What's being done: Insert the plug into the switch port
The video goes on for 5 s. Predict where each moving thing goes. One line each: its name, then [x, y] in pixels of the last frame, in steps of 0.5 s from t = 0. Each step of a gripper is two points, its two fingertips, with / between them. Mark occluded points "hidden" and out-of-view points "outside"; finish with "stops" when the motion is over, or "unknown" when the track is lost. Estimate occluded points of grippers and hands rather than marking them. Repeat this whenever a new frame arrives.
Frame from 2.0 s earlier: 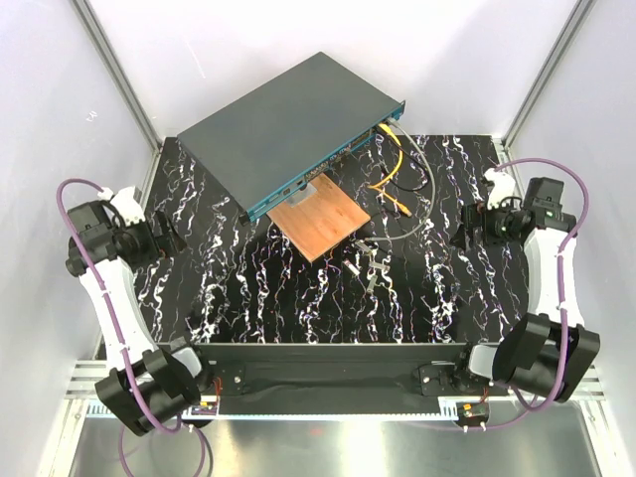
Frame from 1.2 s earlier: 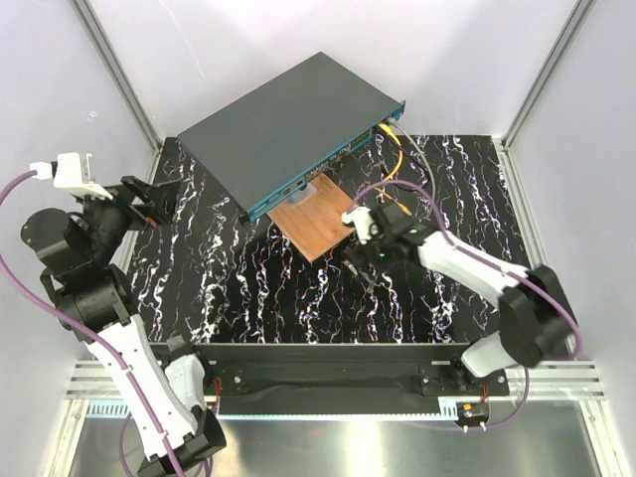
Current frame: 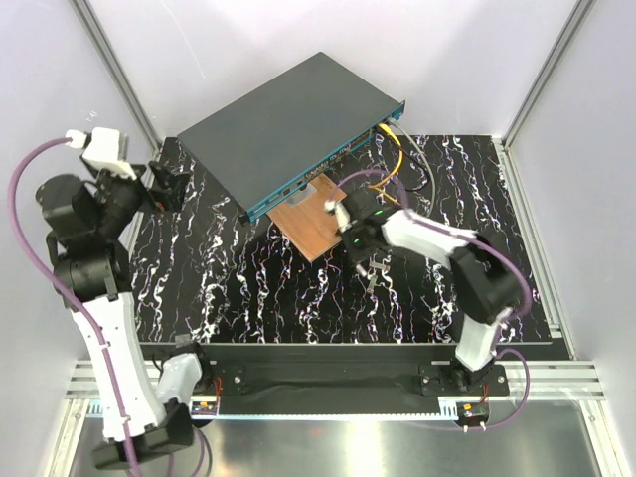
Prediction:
small silver transceiver plug: [361, 269] [429, 203] [429, 199] [429, 197] [425, 200] [422, 203] [411, 218] [395, 257] [396, 265] [396, 259] [394, 260]
robot's left gripper: [146, 165]/[187, 172] [272, 135]/[302, 170] [383, 190]/[405, 218] [398, 201]/[419, 218] [408, 199]/[427, 211] [415, 203]/[416, 203] [407, 224]/[408, 225] [391, 267]/[391, 267] [396, 275]/[397, 275] [400, 267]/[401, 267] [404, 265]/[404, 265]
robot's right gripper: [357, 260]/[357, 260] [432, 188]/[432, 188] [429, 174]/[429, 174] [424, 182]/[424, 182] [421, 189]/[421, 189] [421, 192]/[421, 192] [413, 185]/[437, 178] [424, 259]/[436, 214] [421, 256]/[420, 222] [412, 266]/[407, 241] [408, 270]/[403, 252]

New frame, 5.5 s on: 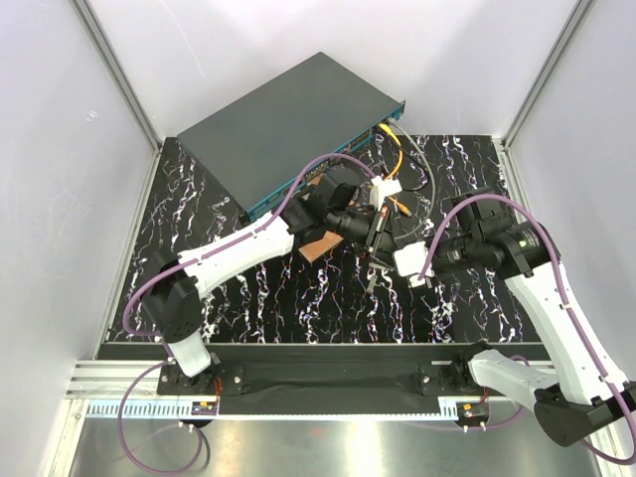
small silver transceiver plug: [392, 261] [392, 261] [396, 266] [393, 238] [385, 214] [385, 217] [383, 220] [381, 218] [376, 212] [376, 177] [370, 165]
robot's left gripper: [405, 268]/[406, 268] [405, 269]/[406, 269] [385, 235]/[395, 235] [334, 190]/[347, 200] [373, 217]/[385, 217] [390, 216]/[391, 215] [383, 216]/[384, 215] [383, 217]/[384, 217] [358, 180]/[374, 176] [256, 105]/[282, 116] [268, 139]/[272, 141]
robot's right gripper: [406, 272]/[402, 257] [405, 267]/[403, 259] [407, 267]/[407, 266] [395, 240]/[396, 239] [386, 225]/[387, 224] [387, 225]/[388, 223] [387, 240]/[395, 220] [382, 229]/[384, 224] [385, 226]/[385, 226] [382, 188]/[383, 187] [375, 177]/[375, 177]

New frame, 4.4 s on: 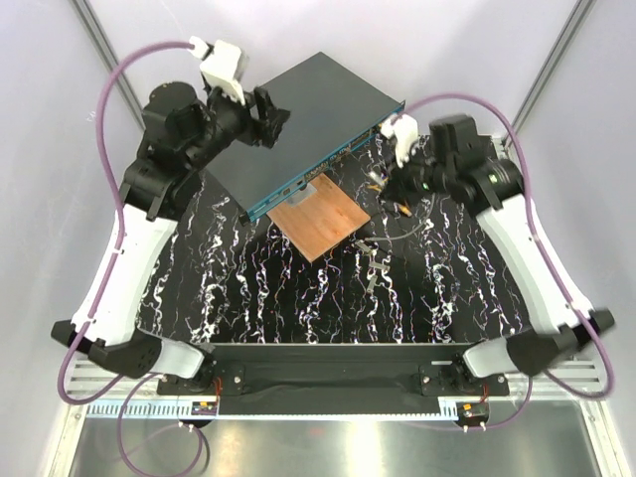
small silver transceiver plug: [377, 179] [371, 166] [366, 154] [359, 152] [365, 158] [372, 155] [364, 149] [362, 148] stops
robot's left gripper: [259, 98]/[288, 109] [267, 137]/[271, 139] [266, 142]/[276, 147] [264, 143]/[276, 149] [231, 137]/[258, 142] [190, 173]/[217, 166] [195, 187]/[218, 174] [213, 193]/[226, 174] [223, 184]/[229, 169] stops
robot's right gripper: [385, 193]/[385, 192] [375, 179]/[376, 179] [373, 165]/[374, 164] [368, 167]/[368, 166] [375, 172]/[375, 172] [381, 164]/[381, 164] [375, 164]/[375, 163] [372, 161]/[373, 161] [370, 163]/[370, 162] [370, 158]/[370, 157] [369, 157]/[369, 157]

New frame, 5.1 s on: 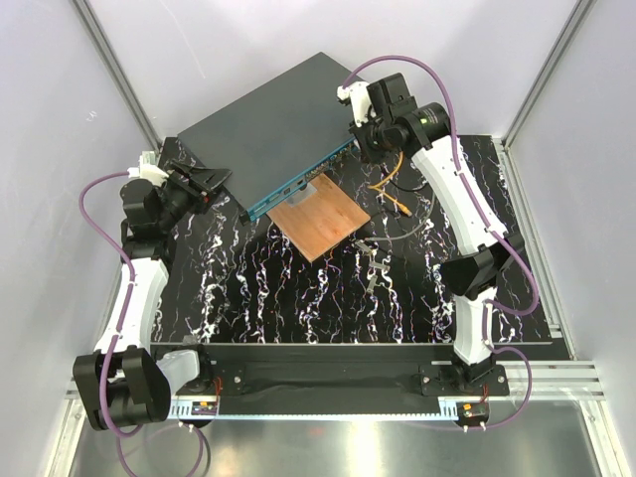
robot's right gripper: [367, 158]/[368, 158] [366, 159]/[366, 159] [364, 158]/[364, 158] [363, 157]/[363, 157] [363, 156]/[364, 156] [362, 156]/[363, 155] [351, 148]/[367, 137] [351, 150]/[377, 132] [349, 172]/[372, 152] [385, 170]/[389, 167] [371, 167]/[375, 164]

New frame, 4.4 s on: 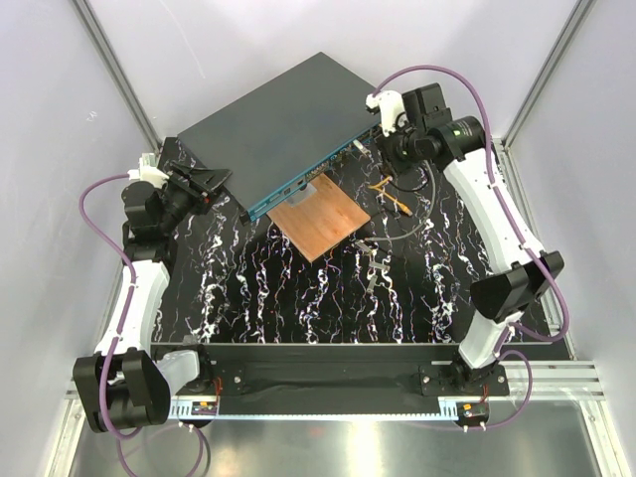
robot's left gripper: [225, 184]/[230, 171] [225, 184]/[230, 171] [225, 184]/[230, 171] [225, 184]/[230, 171] [225, 184]/[230, 172] [225, 185]/[231, 172] [224, 186]/[231, 173] [176, 172]/[197, 164] [329, 227]/[336, 265] [376, 271]/[386, 294] [372, 273]/[384, 284]
robot's right gripper: [385, 170]/[391, 166] [372, 167]/[376, 165] [366, 157]/[371, 153] [358, 151]/[364, 148] [357, 151]/[360, 150] [356, 151]/[356, 151] [358, 156]/[360, 154] [396, 190]/[421, 174] [429, 227]/[458, 222] [454, 224]/[484, 232] [453, 223]/[480, 233]

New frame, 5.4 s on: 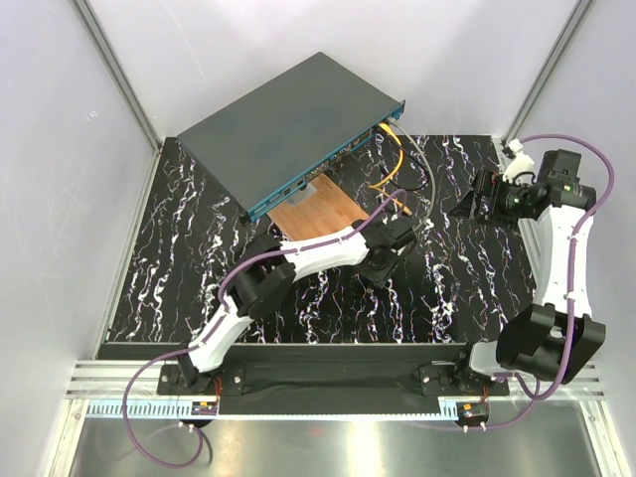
small silver transceiver plug: [372, 283] [372, 283] [366, 253] [362, 143] [363, 131] [364, 126] [364, 123] [365, 122] [380, 135] [394, 170] [363, 189]
robot's left gripper: [366, 277]/[377, 284] [369, 275]/[371, 277] [384, 242]/[386, 244] [361, 128]/[362, 129] [360, 114]/[360, 115] [361, 113]/[362, 114] [363, 113]/[364, 114] [358, 112]/[363, 117] [290, 125]/[312, 138] [286, 142]/[309, 154] [348, 171]/[360, 166]
robot's right gripper: [452, 214]/[477, 220] [451, 208]/[475, 214] [449, 196]/[467, 201] [422, 156]/[427, 145] [382, 142]/[379, 133] [375, 144]/[369, 132] [367, 138]/[362, 131] [362, 133]/[362, 133] [388, 149]/[388, 149] [407, 180]/[407, 180] [371, 195]/[371, 195]

